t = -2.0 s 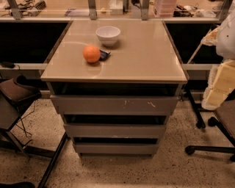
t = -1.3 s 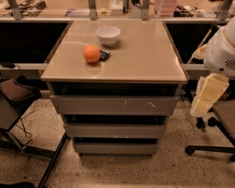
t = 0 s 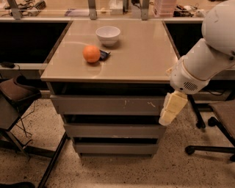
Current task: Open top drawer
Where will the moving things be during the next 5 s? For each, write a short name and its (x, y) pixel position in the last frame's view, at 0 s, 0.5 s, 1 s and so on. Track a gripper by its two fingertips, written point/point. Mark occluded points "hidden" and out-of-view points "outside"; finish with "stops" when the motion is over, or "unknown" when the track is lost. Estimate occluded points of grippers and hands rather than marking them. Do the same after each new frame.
robot gripper with cream fingers: (163, 123)/(167, 72) (153, 120)/(163, 72) (144, 117)/(159, 72) (142, 119)/(158, 75) (137, 124)/(155, 84) (134, 128)/(152, 89) (127, 133)/(146, 98) (129, 127)/(147, 93) (130, 123)/(148, 89) (126, 124)/(145, 91) (124, 120)/(145, 89)

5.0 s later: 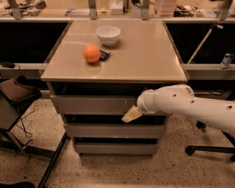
gray top drawer: (115, 88) (115, 88) (115, 88) (115, 89) (115, 89) (115, 89) (115, 90) (115, 93) stops
robot gripper with cream fingers: (124, 120)/(145, 89) (123, 121)/(144, 90) (124, 117)/(142, 91) (128, 109)/(137, 96) (129, 107)/(135, 98) (129, 107)/(135, 99) (128, 107)/(134, 99) (131, 105)/(134, 101) (132, 108)/(134, 103) (129, 112)/(136, 102) (123, 121)/(145, 95)

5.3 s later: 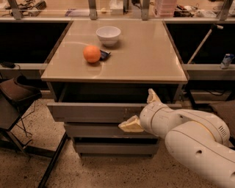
robot gripper with cream fingers: (120, 126)/(150, 90) (121, 126)/(153, 87) (124, 120)/(154, 81) (127, 116)/(154, 77) (126, 119)/(154, 80) (124, 121)/(154, 83) (123, 118)/(153, 77) (125, 118)/(152, 80) (123, 122)/(149, 84) (121, 122)/(147, 86) (120, 121)/(145, 86)

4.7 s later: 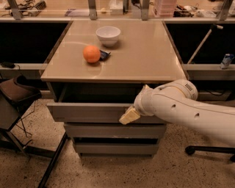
robot gripper with cream fingers: (121, 122)/(146, 86) (120, 121)/(145, 86) (119, 121)/(144, 87) (119, 121)/(143, 88) (121, 122)/(143, 91) (121, 122)/(143, 91) (122, 123)/(142, 93) (123, 120)/(139, 97) (126, 115)/(134, 104) stops

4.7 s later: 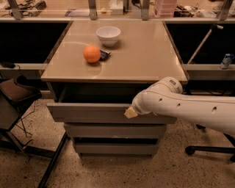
gray top drawer: (115, 94) (115, 95) (115, 97) (115, 98) (115, 100) (114, 102) (114, 104) (114, 104) (114, 105) (114, 106) (114, 108)
robot gripper with cream fingers: (126, 115)/(134, 104) (126, 116)/(134, 105) (126, 118)/(134, 107) (126, 120)/(134, 108) (126, 122)/(134, 110) (126, 124)/(134, 112) (126, 127)/(134, 114) (126, 128)/(134, 115) (126, 130)/(134, 116) (126, 131)/(134, 117) (126, 133)/(134, 118)

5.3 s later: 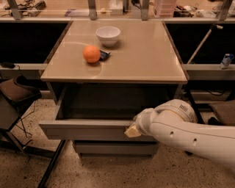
gray top drawer: (114, 108) (114, 109) (114, 110) (114, 110) (113, 112) (114, 112) (114, 113) (113, 115) (113, 116) (113, 118) (113, 120)
robot gripper with cream fingers: (126, 134)/(134, 119) (126, 134)/(134, 120) (126, 135)/(135, 121) (126, 136)/(135, 122) (126, 139)/(135, 124) (126, 139)/(136, 124) (126, 140)/(136, 126) (126, 142)/(136, 128) (126, 144)/(136, 129) (127, 146)/(135, 131) (126, 148)/(135, 133)

